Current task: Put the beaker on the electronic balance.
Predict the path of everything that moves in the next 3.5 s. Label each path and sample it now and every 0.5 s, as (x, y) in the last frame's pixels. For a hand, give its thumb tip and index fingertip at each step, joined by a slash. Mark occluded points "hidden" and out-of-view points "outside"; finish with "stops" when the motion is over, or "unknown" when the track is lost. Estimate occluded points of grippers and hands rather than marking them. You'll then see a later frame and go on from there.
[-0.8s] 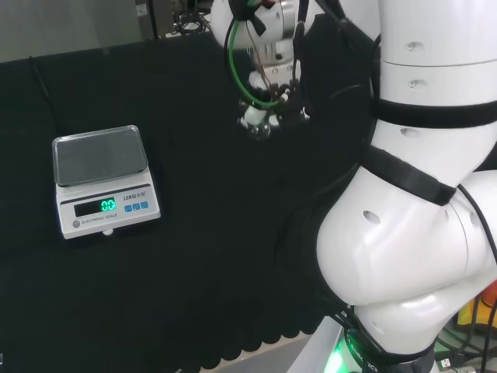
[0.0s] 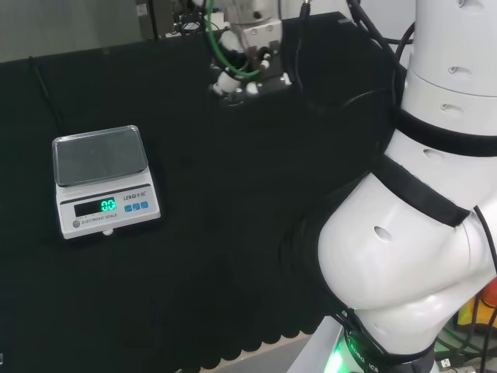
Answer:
clear glass beaker: (228, 84) (168, 99) (131, 113) (119, 126) (110, 137) (113, 138) stops
five-fingered robot hand: (216, 92)/(222, 64) (155, 110)/(159, 79) (120, 125)/(123, 92) (108, 138)/(111, 105) (98, 150)/(101, 115) (101, 150)/(99, 113) (99, 144)/(91, 101) (93, 138)/(85, 90)

